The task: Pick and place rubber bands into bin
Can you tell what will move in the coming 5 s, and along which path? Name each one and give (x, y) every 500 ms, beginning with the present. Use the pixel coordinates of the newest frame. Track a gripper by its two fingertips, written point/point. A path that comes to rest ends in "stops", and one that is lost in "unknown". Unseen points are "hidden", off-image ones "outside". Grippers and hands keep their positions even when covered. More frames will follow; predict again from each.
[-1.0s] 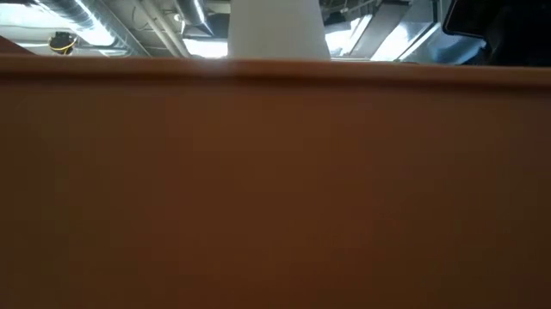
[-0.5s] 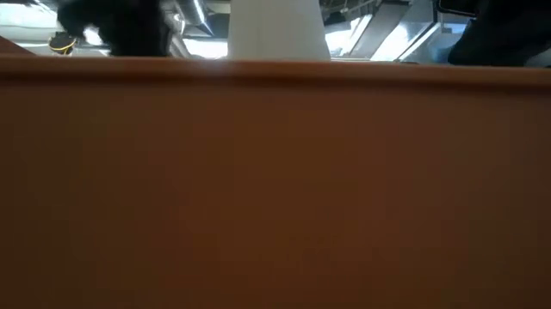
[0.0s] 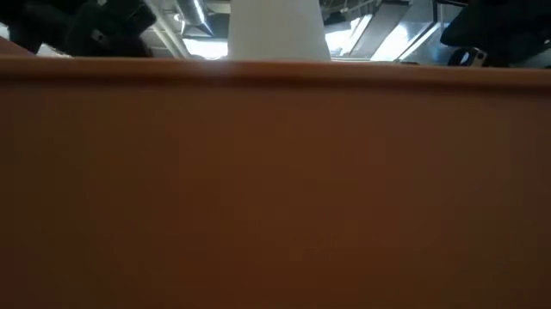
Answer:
left gripper: (164, 146)/(121, 150) (138, 157)/(103, 161) (127, 159)/(99, 163) (122, 161)/(101, 163) stops
right gripper: (439, 146)/(465, 146) (439, 146)/(465, 146) (439, 146)/(465, 146) (439, 146)/(465, 146) (433, 147)/(458, 148) (403, 148)/(429, 153) (379, 142)/(403, 147) (366, 134)/(387, 143) (391, 139)/(409, 148) (408, 144)/(425, 153) (413, 146)/(430, 154)

